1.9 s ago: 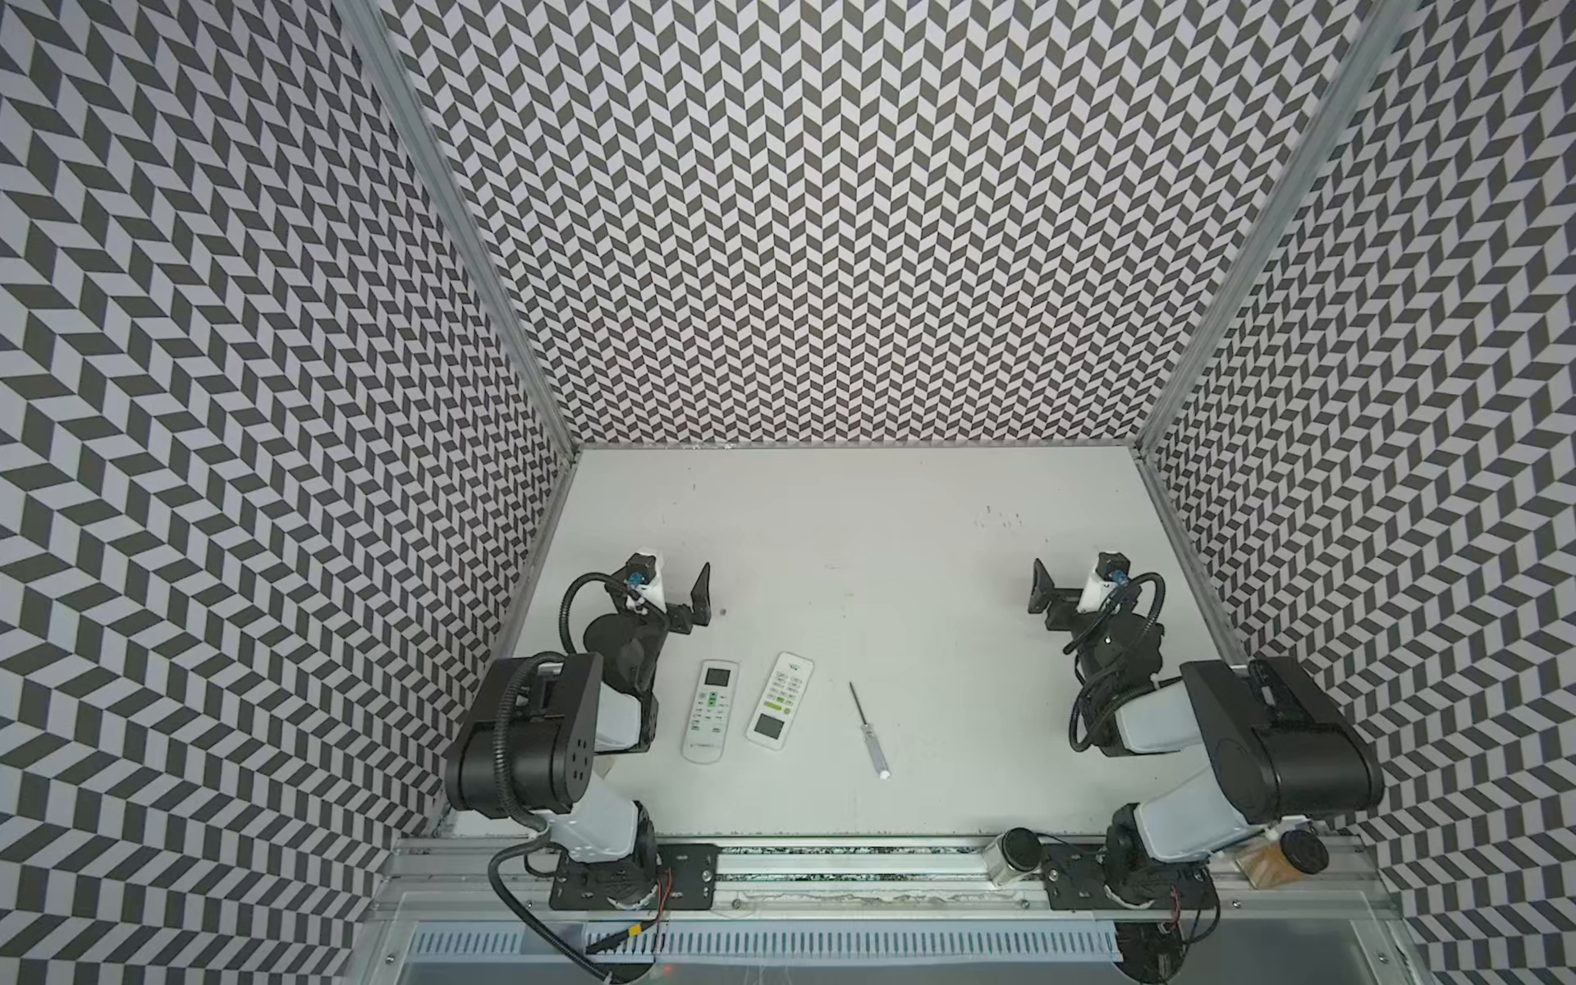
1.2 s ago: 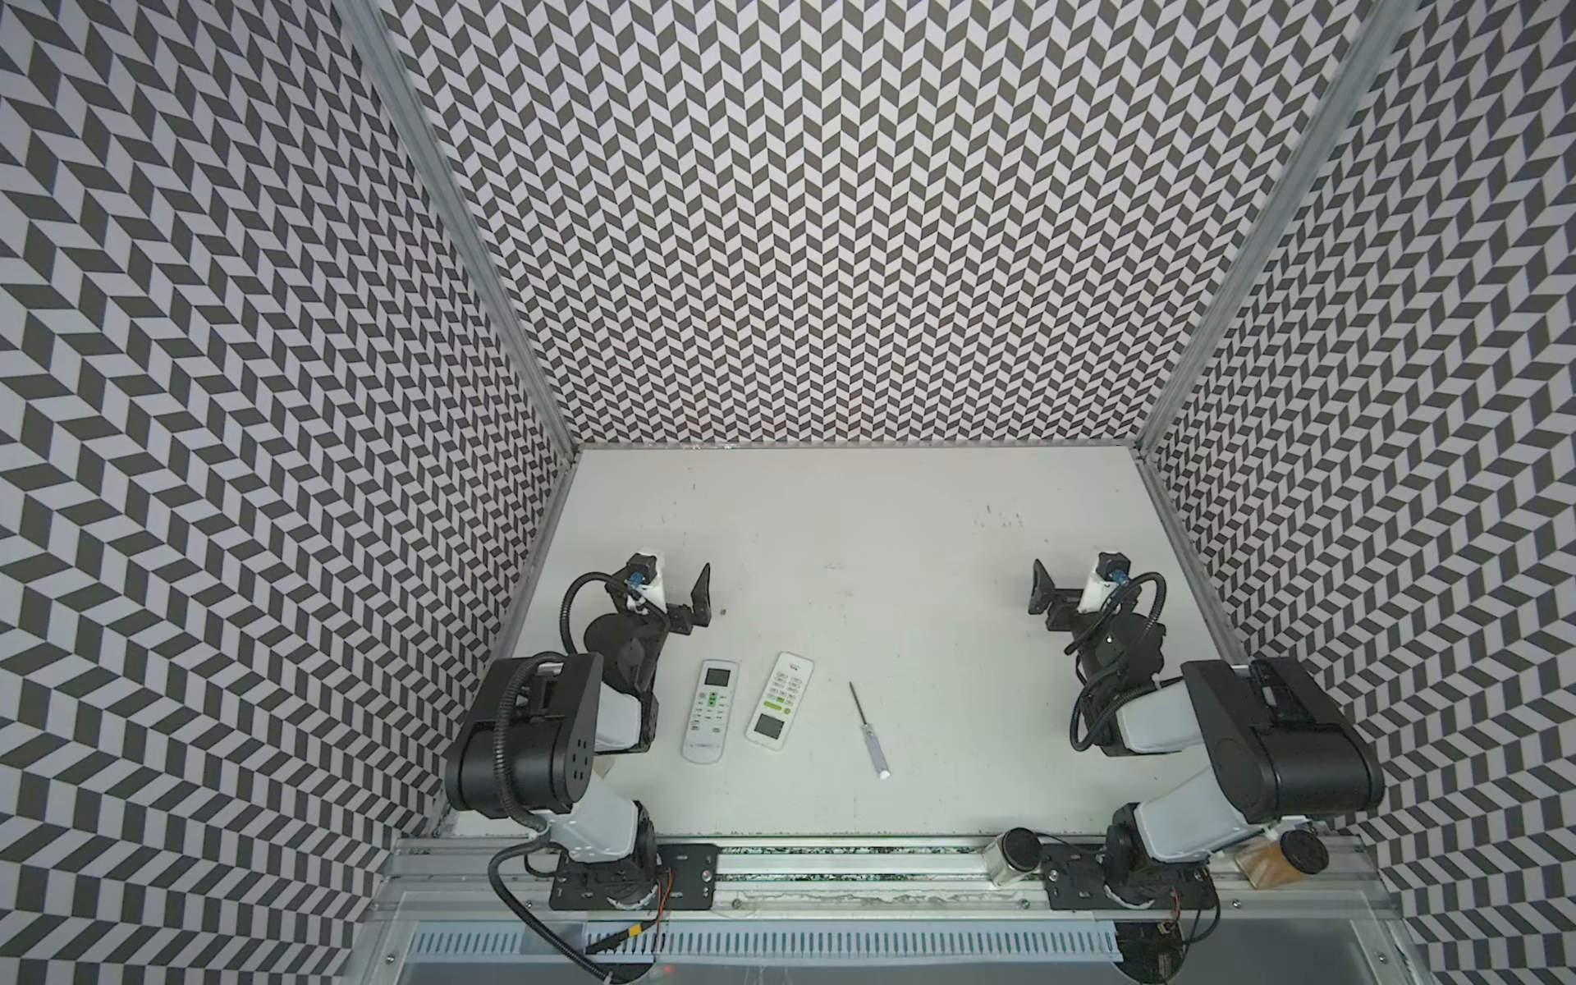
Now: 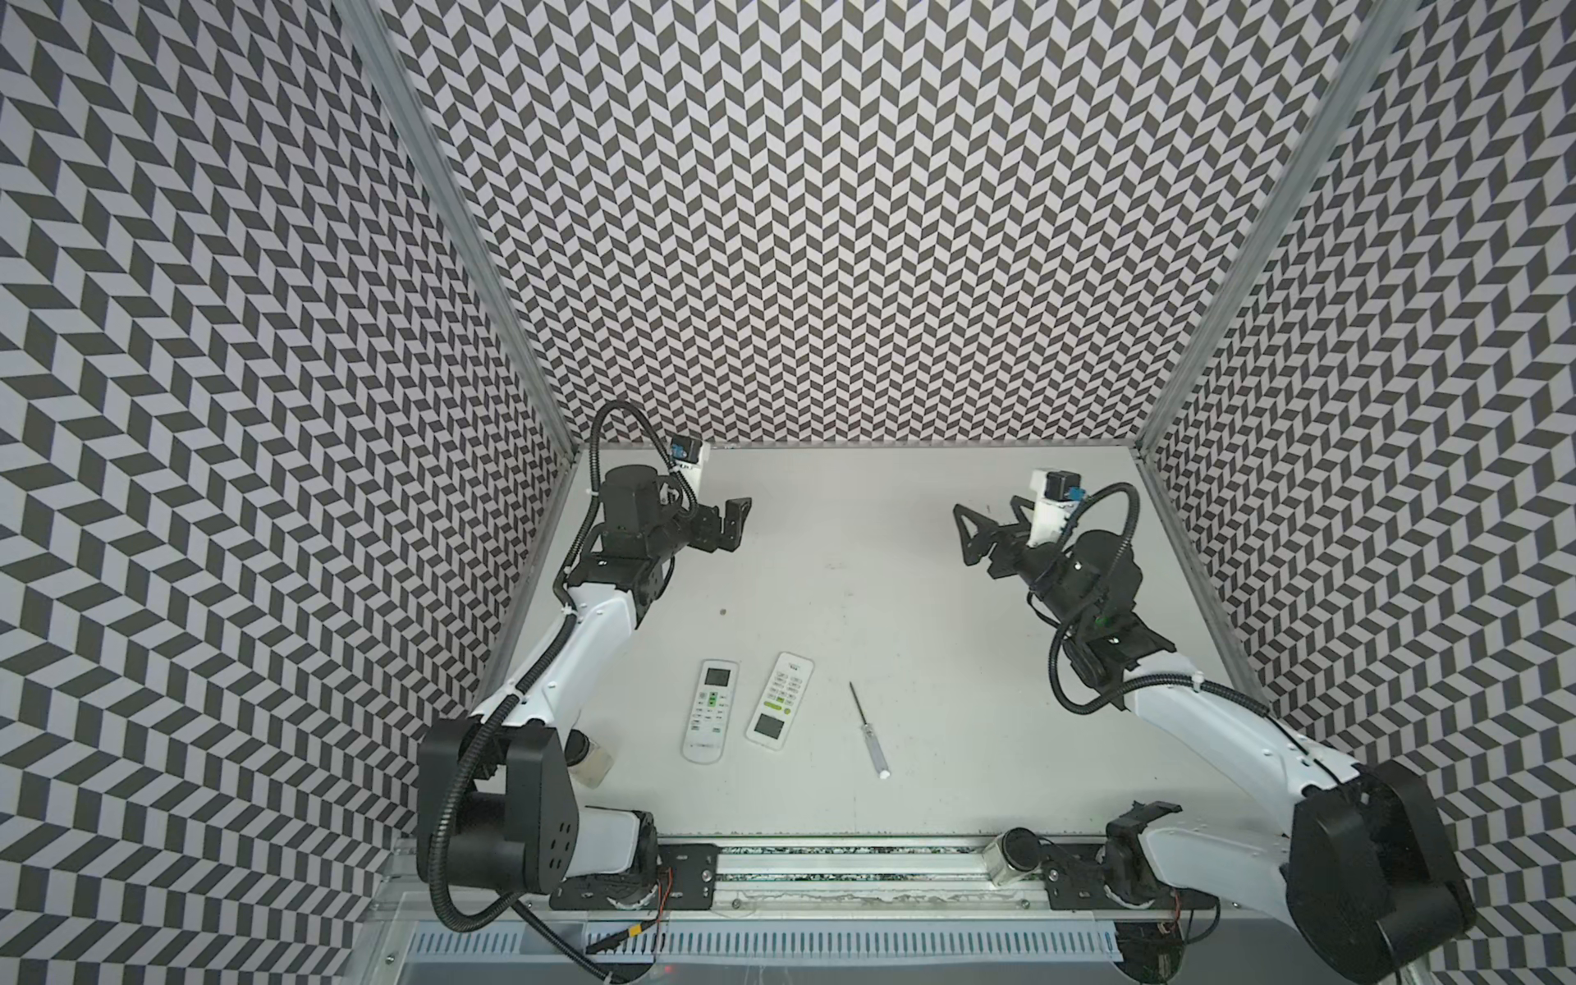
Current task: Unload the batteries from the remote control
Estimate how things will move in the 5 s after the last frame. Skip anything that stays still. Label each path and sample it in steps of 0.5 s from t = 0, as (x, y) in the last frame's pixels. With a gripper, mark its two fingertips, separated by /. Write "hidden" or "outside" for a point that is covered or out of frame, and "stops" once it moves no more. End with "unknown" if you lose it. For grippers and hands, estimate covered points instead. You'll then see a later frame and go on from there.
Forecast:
white remote control with yellow batteries: (781, 699) (781, 699) (781, 699) hidden hidden hidden (796, 698) (809, 669) (827, 631) (845, 593) (841, 603)
robot's left gripper: (691, 485)/(748, 501) (757, 569)/(802, 611) (768, 643)/(803, 694) (762, 676)/(794, 729) (763, 686)/(789, 736) (764, 693)/(782, 729) (770, 696)/(783, 726) (794, 627)/(810, 656) (817, 575)/(834, 604) (826, 583)/(842, 614) (828, 589)/(843, 621)
robot's right gripper: (959, 506)/(1013, 499) (936, 539)/(987, 519) (937, 552)/(988, 532) (942, 553)/(996, 533) (946, 557)/(1002, 536) (949, 556)/(1006, 534) (952, 557)/(1009, 532) (934, 569)/(990, 524) (923, 599)/(961, 542) (906, 623)/(915, 580) (879, 606)/(882, 572)

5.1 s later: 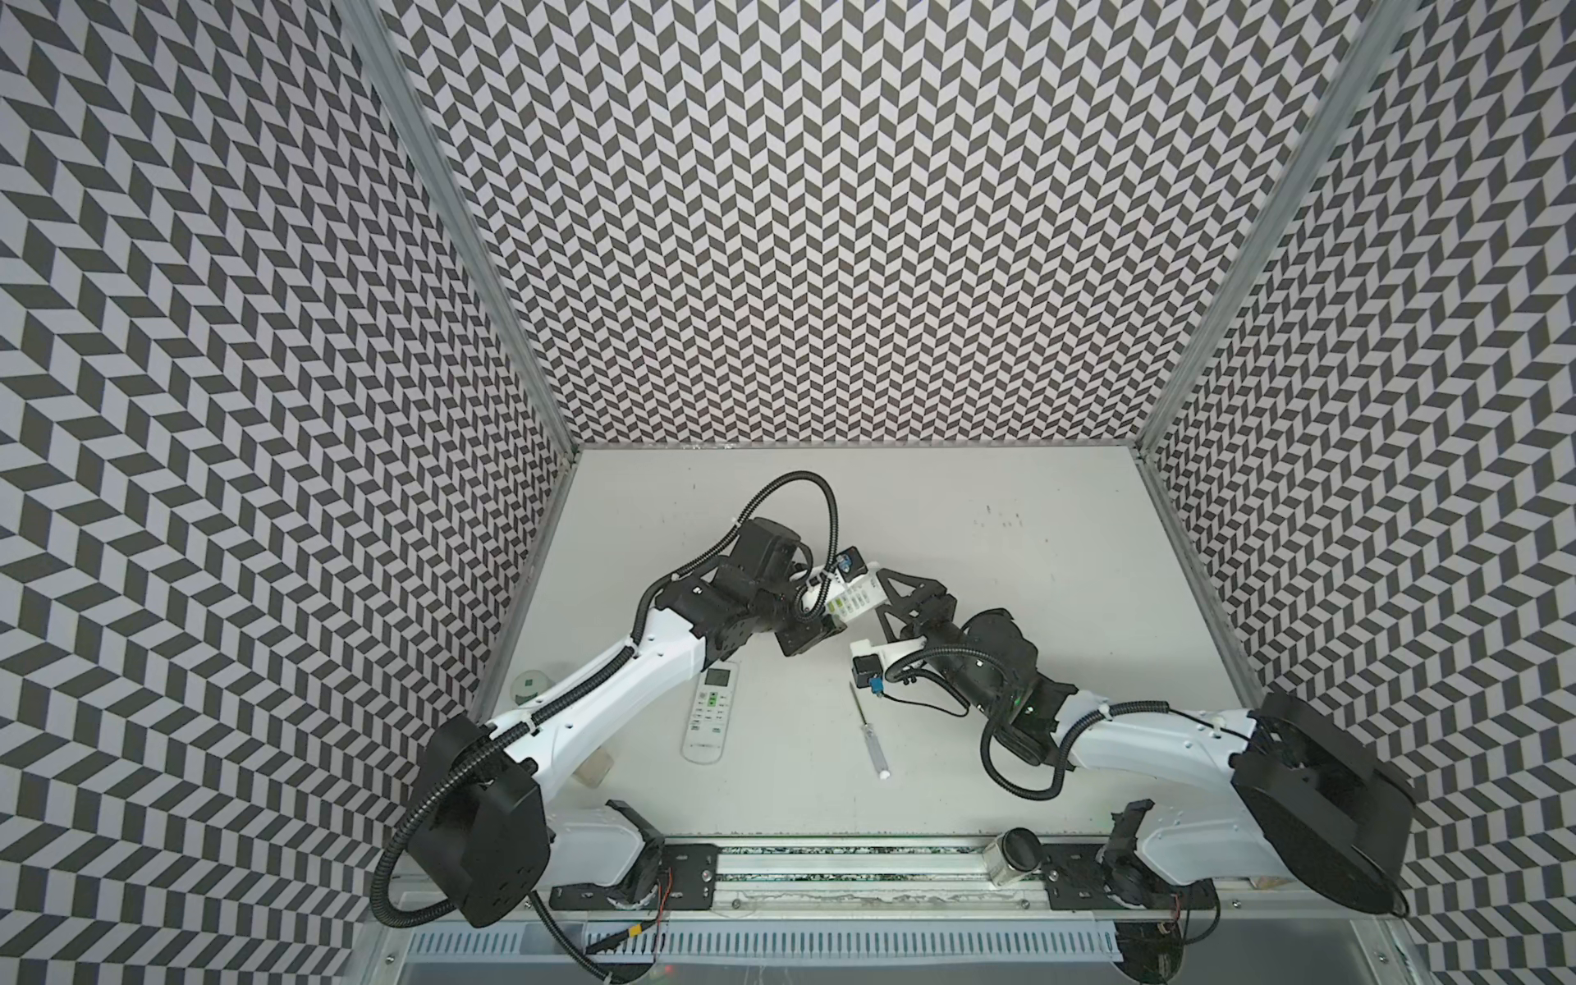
white remote control with yellow batteries: (840, 606) (842, 608) (844, 608) (866, 604) (890, 594) (874, 599) (864, 606) (862, 605) (861, 600) (850, 587) (825, 561)
white battery cover: hidden hidden hidden hidden hidden hidden hidden hidden (895, 608) (883, 596) (862, 564)
robot's left gripper: (826, 593)/(841, 624) (824, 596)/(839, 627) (821, 584)/(845, 634) (846, 503)/(872, 571) (866, 481)/(880, 559) (869, 546)/(866, 621) (859, 579)/(856, 630) (858, 598)/(857, 611) (858, 588)/(859, 598) (853, 585)/(857, 593) (814, 558)/(819, 561)
robot's right gripper: (876, 605)/(878, 574) (867, 601)/(867, 586) (871, 600)/(871, 593) (883, 607)/(886, 597) (892, 611)/(896, 601) (885, 617)/(888, 606) (879, 618)/(881, 607) (877, 625)/(879, 614) (882, 626)/(894, 580) (933, 581)/(964, 547) (912, 577)/(934, 559)

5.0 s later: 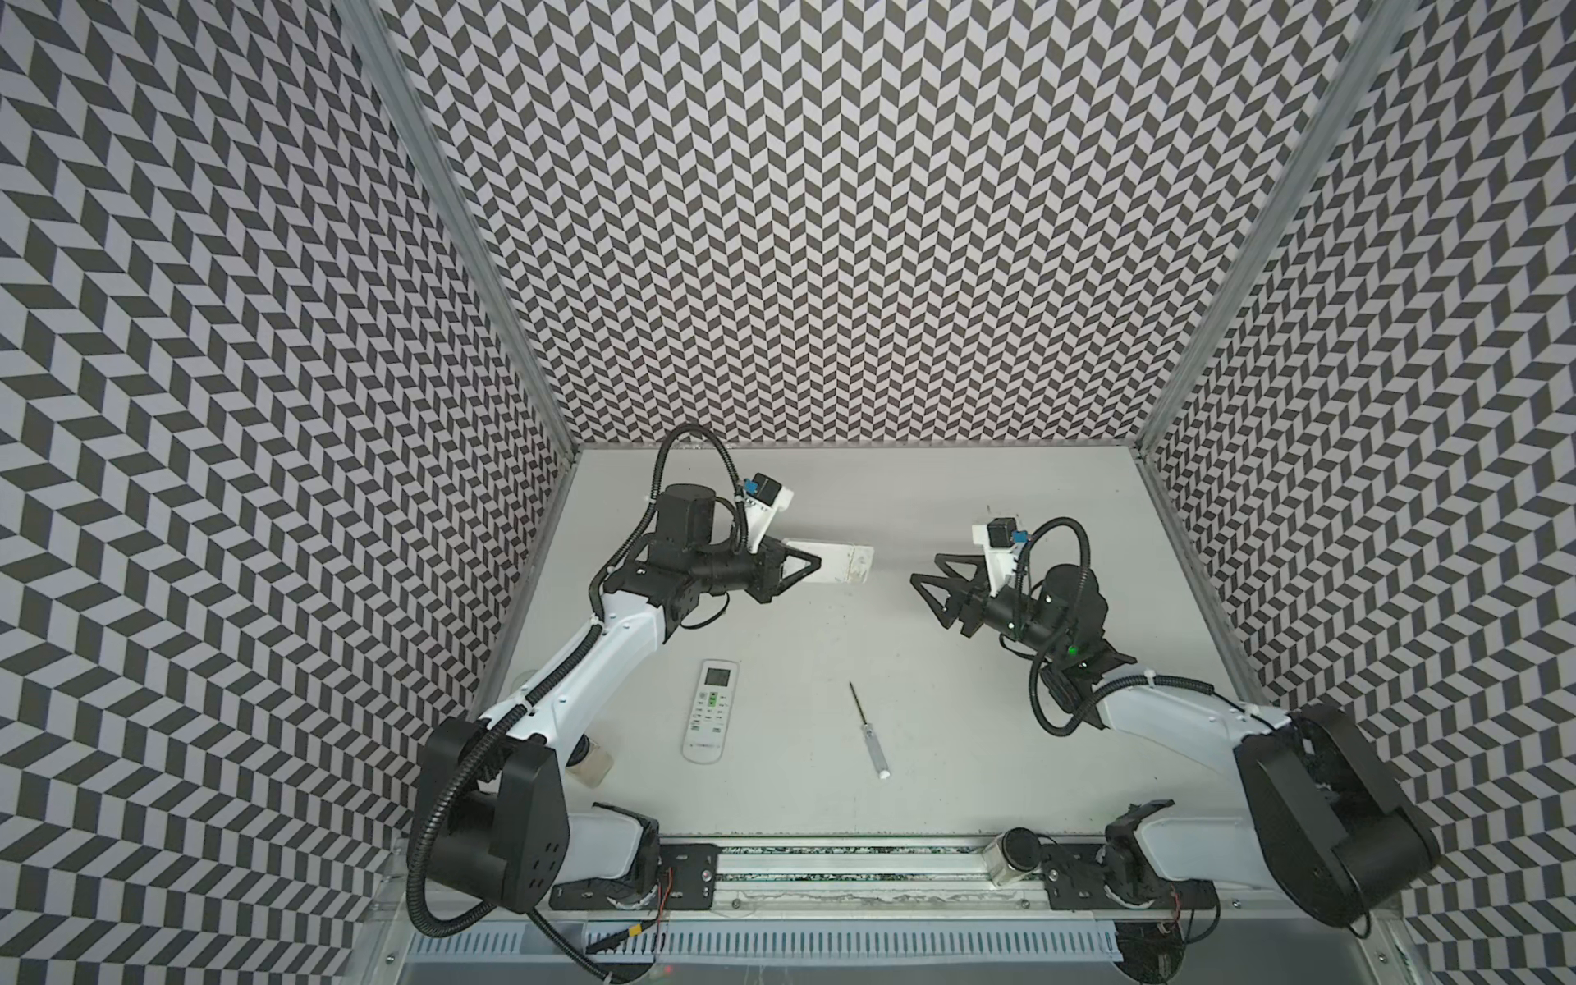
white remote control with yellow batteries: (825, 561) (835, 558) (835, 557) (835, 557) (835, 559) (820, 552) (814, 550) (805, 548) (763, 536) (741, 529) (743, 530)
white battery cover: (862, 564) (872, 558) (872, 557) (872, 557) (872, 557) (855, 549) (837, 599) (820, 645) stops
robot's left gripper: (814, 558)/(819, 561) (815, 554)/(819, 556) (816, 551)/(820, 554) (815, 552)/(819, 555) (813, 552)/(817, 555) (803, 548)/(808, 550) (803, 549)/(808, 551) (798, 546)/(803, 548) (757, 537)/(763, 538) (738, 530)/(745, 531) (739, 530)/(746, 531)
robot's right gripper: (912, 577)/(934, 559) (877, 562)/(889, 548) (862, 564)/(871, 552) (855, 561)/(860, 554) (856, 563)/(862, 557) (856, 567)/(860, 563) (850, 568)/(853, 564) (858, 577)/(864, 570) (829, 623)/(840, 607) (817, 638)/(829, 625) (826, 640)/(833, 632)

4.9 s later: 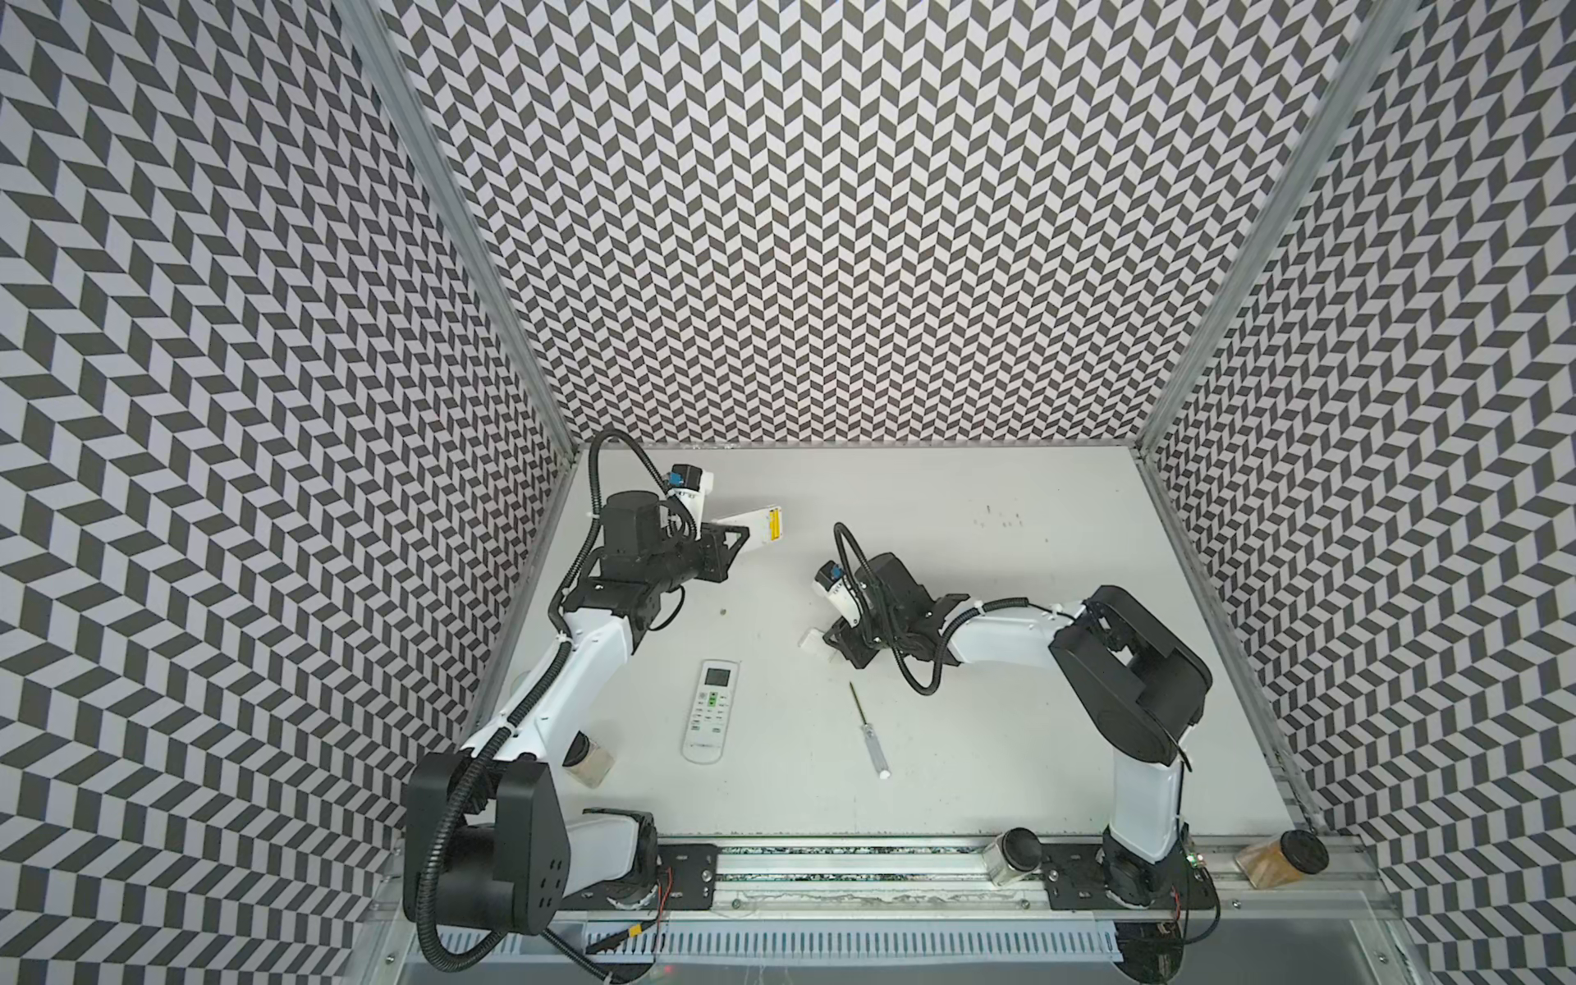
white remote control with yellow batteries: (741, 529) (750, 532) (763, 537) (797, 564) (806, 574) (814, 591) (819, 600) stops
white battery cover: (815, 643) (824, 630) (889, 591) (978, 592) (992, 608) (993, 612) hidden hidden (992, 613) stops
robot's left gripper: (738, 530)/(745, 531) (746, 532)/(753, 533) (761, 536)/(767, 537) (794, 563)/(799, 563) (800, 573)/(805, 572) (810, 596)/(815, 594) (814, 604)/(820, 602) (806, 605)/(821, 603) (780, 601)/(808, 604) (762, 569)/(805, 580) (741, 562)/(787, 578)
robot's right gripper: (823, 640)/(832, 630) (827, 634)/(829, 632) (900, 590)/(903, 589) (995, 593)/(998, 593) (1002, 609)/(1008, 610) (998, 584)/(1018, 587) (920, 618)/(947, 610) (873, 689)/(896, 668) (864, 724)/(886, 701) (863, 750)/(882, 727) (876, 749)/(885, 739)

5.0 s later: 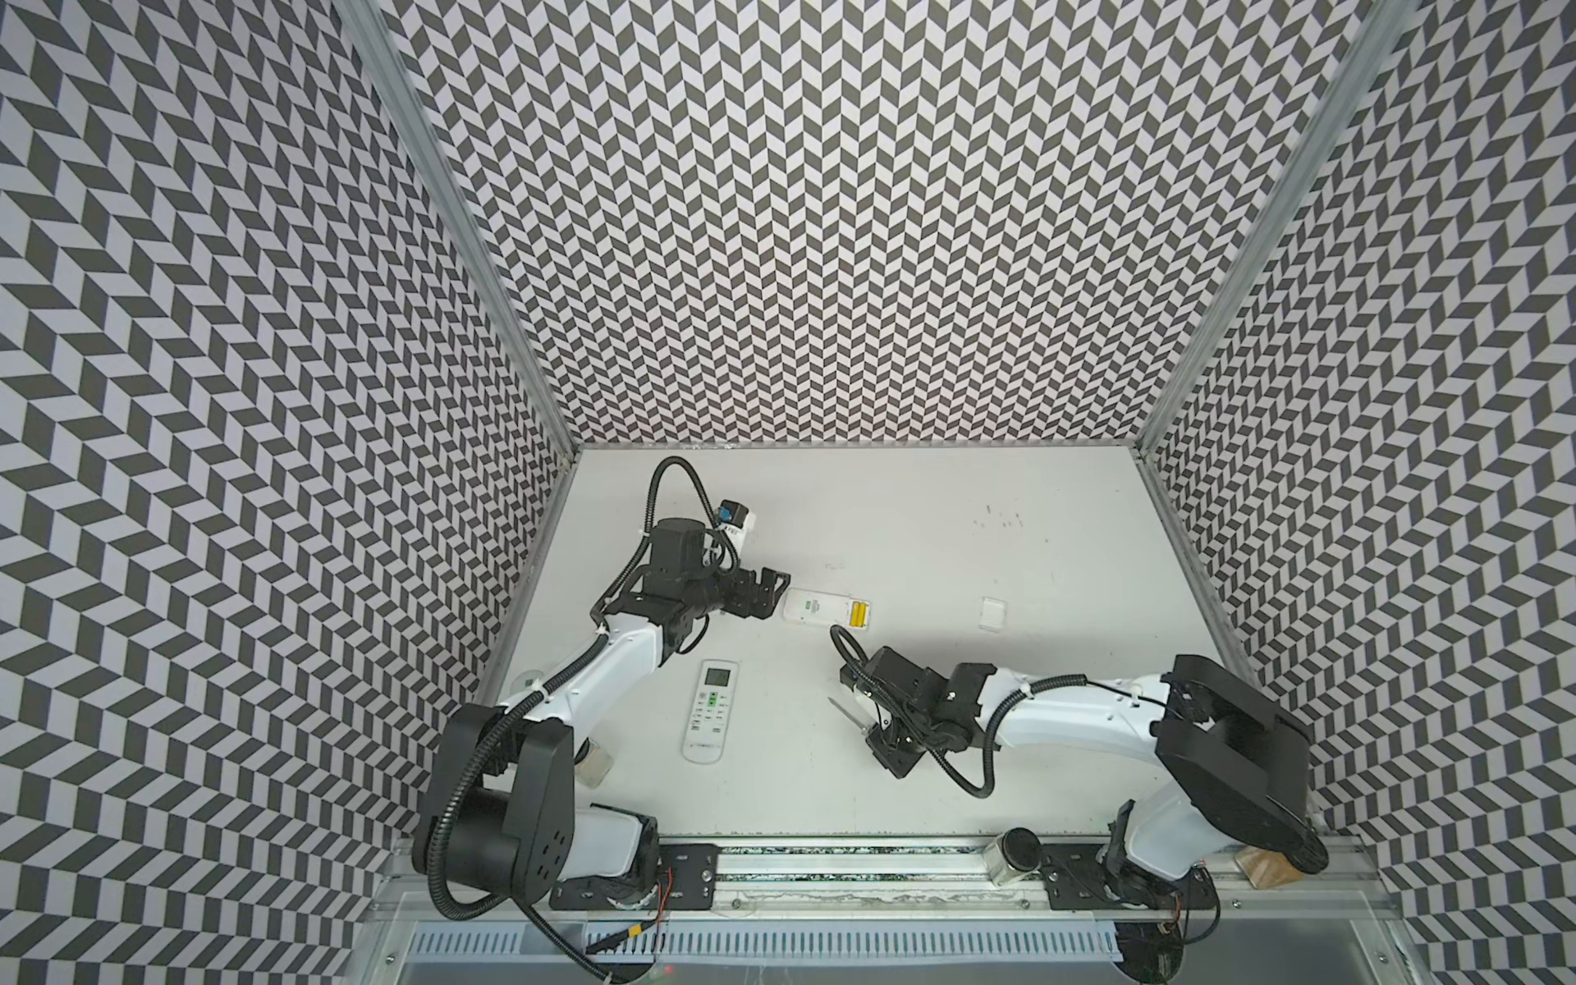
clear-handled screwdriver: (867, 729) (859, 680) (852, 638) (845, 616) (841, 611) (840, 612) (835, 577) (852, 542) stops
robot's left gripper: (742, 563)/(788, 579) (746, 548)/(785, 577) (785, 511)/(813, 571) (809, 550)/(812, 619) (810, 570)/(808, 620) (814, 595)/(814, 599) (817, 577)/(817, 579) (824, 529)/(824, 530) stops
robot's right gripper: (875, 750)/(884, 739) (878, 734)/(883, 726) (861, 652)/(865, 644) (853, 632)/(856, 622) (844, 628)/(846, 618) (841, 630)/(843, 620) (858, 625)/(866, 595) (908, 578)/(947, 537) (931, 553)/(974, 526) (902, 538)/(928, 519) (881, 551)/(886, 531)

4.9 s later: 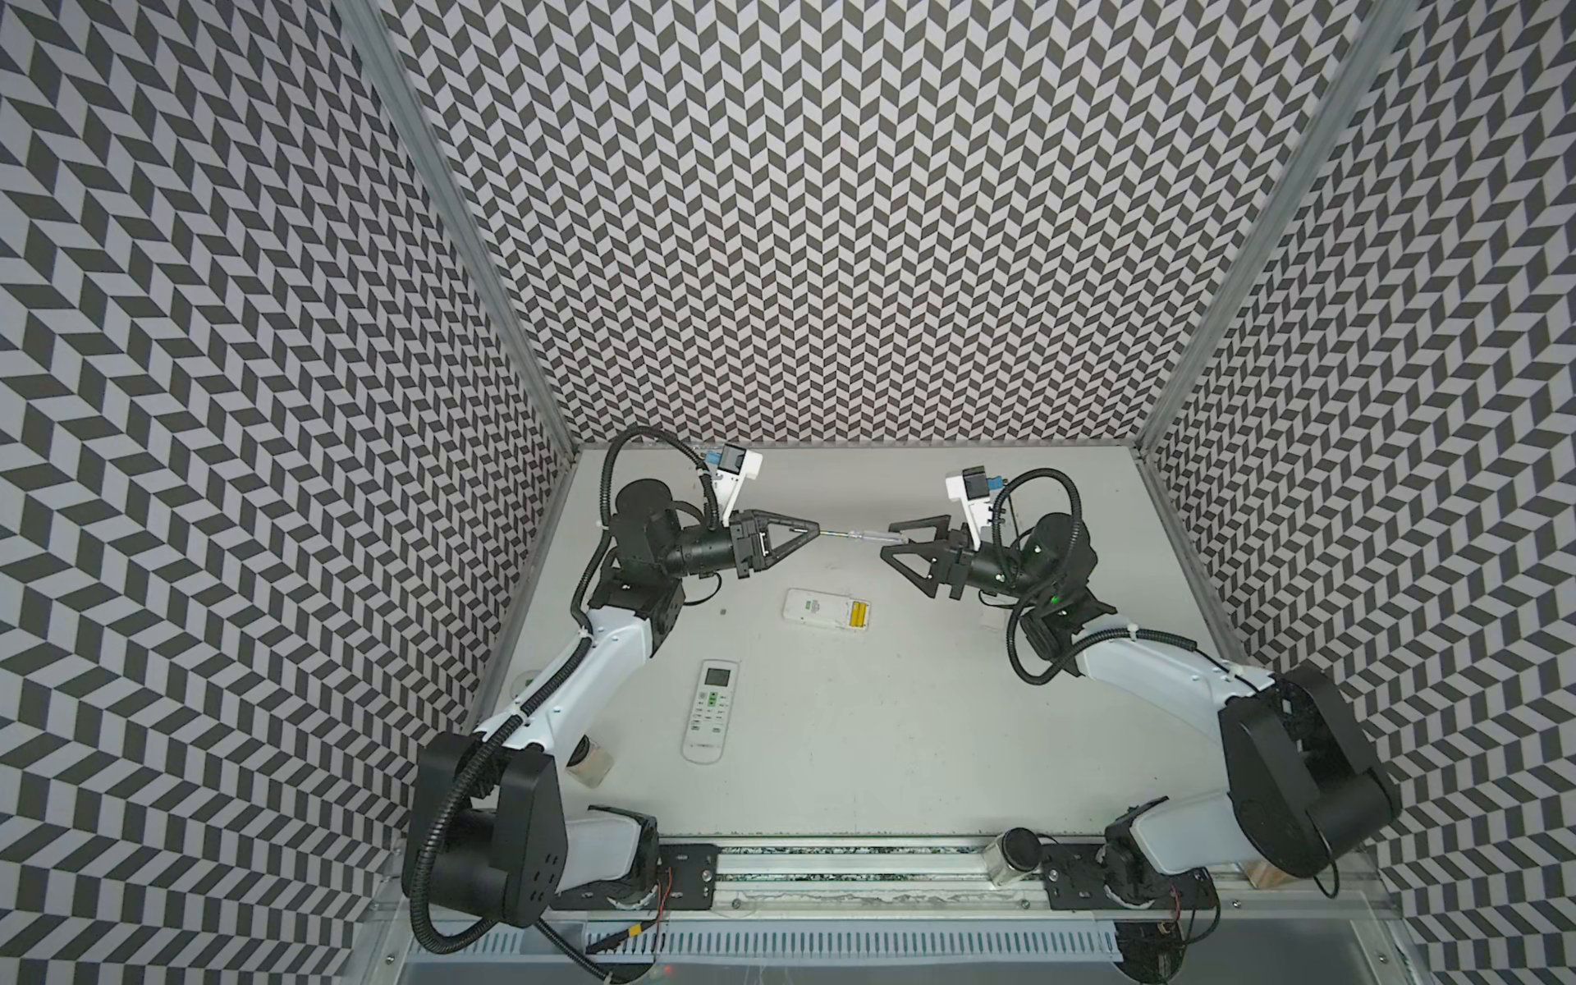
white remote control with yellow batteries: (827, 608) (827, 608) (827, 608) (827, 608) (827, 608) (827, 608) (827, 608) (827, 608) (824, 626) (819, 680) (818, 692)
clear-handled screwdriver: (859, 537) (867, 537) (868, 540) (877, 543) (914, 559) (955, 606) (966, 622) (962, 615) (959, 605) (944, 620) (911, 667)
robot's left gripper: (817, 527)/(818, 528) (823, 531)/(824, 531) (826, 533)/(827, 534) (820, 524)/(824, 528) (789, 467)/(821, 500) (844, 541)/(851, 602) (846, 582)/(844, 639) (842, 593)/(841, 644) (843, 607)/(843, 635) (833, 676)/(832, 707) (836, 669)/(835, 715)
robot's right gripper: (882, 550)/(889, 529) (868, 551)/(866, 534) (855, 547)/(853, 540) (864, 550)/(864, 545) (924, 568)/(926, 563) (966, 614)/(971, 609) (966, 624)/(973, 620) (956, 611)/(962, 607) (955, 608)/(961, 603) (943, 619)/(949, 612) (901, 677)/(905, 669)

